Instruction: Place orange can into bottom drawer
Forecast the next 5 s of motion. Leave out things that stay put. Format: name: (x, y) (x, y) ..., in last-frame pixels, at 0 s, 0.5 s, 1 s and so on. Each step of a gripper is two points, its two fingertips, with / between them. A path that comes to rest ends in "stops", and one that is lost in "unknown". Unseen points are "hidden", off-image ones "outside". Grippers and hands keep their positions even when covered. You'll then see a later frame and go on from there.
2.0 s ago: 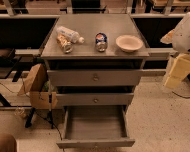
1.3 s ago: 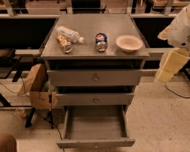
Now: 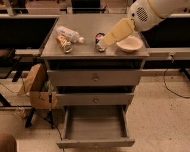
robot gripper with yellow fingers: (99, 47)/(103, 48) (99, 45)/(103, 47) (87, 47)/(91, 47) (77, 49)/(80, 47) (80, 47)/(83, 45) (73, 48)/(76, 47) (63, 50)/(66, 48) (55, 50)/(58, 49) (46, 50)/(51, 49) (40, 51)/(45, 51) (34, 52)/(39, 53)

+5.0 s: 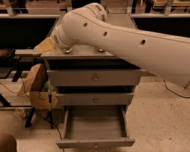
orange can: (64, 44) (64, 44) (64, 44) (64, 44) (64, 44) (64, 44) (64, 44) (64, 44) (64, 44) (62, 44) (59, 44)
robot gripper with yellow fingers: (34, 52)/(39, 53) (30, 52)/(36, 54) (34, 50)/(40, 53) (41, 49)/(48, 50) (47, 50)/(57, 48) (51, 51)/(62, 48) (51, 54)/(65, 47) (52, 54)/(67, 47) (50, 54)/(69, 46) (47, 52)/(67, 45) (49, 50)/(64, 45)

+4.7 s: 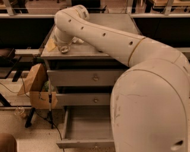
orange can: (61, 44) (58, 44) (57, 43) (59, 41) (62, 39) (67, 46) (67, 49) (67, 53) (73, 73) (83, 96) (88, 111)
robot gripper with yellow fingers: (47, 51)/(65, 45) (49, 50)/(63, 44) (51, 49)/(62, 43) (53, 48)/(64, 42) (56, 45)/(66, 40) (63, 53)/(71, 45) (65, 56)/(72, 48) (64, 60)/(71, 52) (70, 80)/(77, 72) (80, 104)/(87, 96) (85, 118)/(92, 111)

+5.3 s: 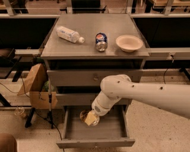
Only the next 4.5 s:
orange can: (90, 118) (83, 116) (75, 118) (77, 126) (80, 134) (79, 132) (83, 128) (86, 127) (89, 127) (89, 127)
robot gripper with yellow fingers: (87, 124)/(94, 117) (80, 123)/(87, 117) (71, 123)/(79, 118) (74, 129)/(81, 126) (77, 136)/(84, 134) (76, 134)/(83, 132) (80, 129)/(85, 130) (84, 127)/(89, 129) (86, 126)/(91, 129) (85, 126)/(92, 130)

